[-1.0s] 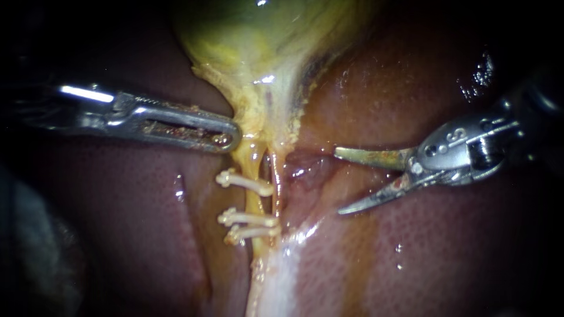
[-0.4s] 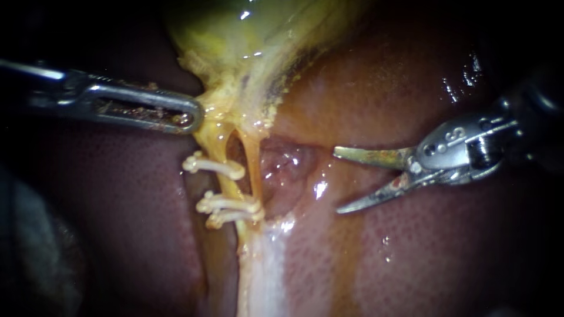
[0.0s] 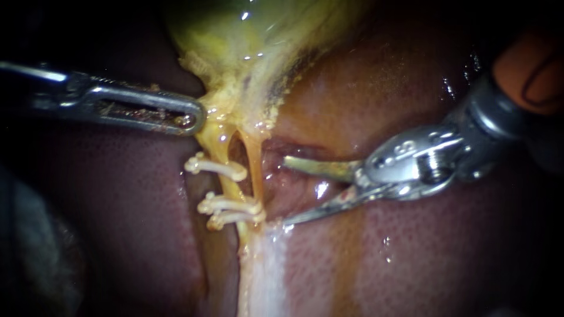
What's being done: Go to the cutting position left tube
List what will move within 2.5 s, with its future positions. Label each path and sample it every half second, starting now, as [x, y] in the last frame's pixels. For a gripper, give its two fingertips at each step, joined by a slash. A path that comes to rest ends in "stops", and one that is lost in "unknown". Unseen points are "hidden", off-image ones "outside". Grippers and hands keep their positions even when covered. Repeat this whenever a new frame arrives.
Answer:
yellow tube with white clips: [231, 188] [232, 188] [233, 188] [225, 187] [216, 186] [211, 186]
right gripper: [284, 161]/[282, 223] [236, 170]/[234, 226] [236, 178]/[219, 225] [208, 176]/[194, 223] [180, 173]/[169, 221] [163, 172]/[153, 219]

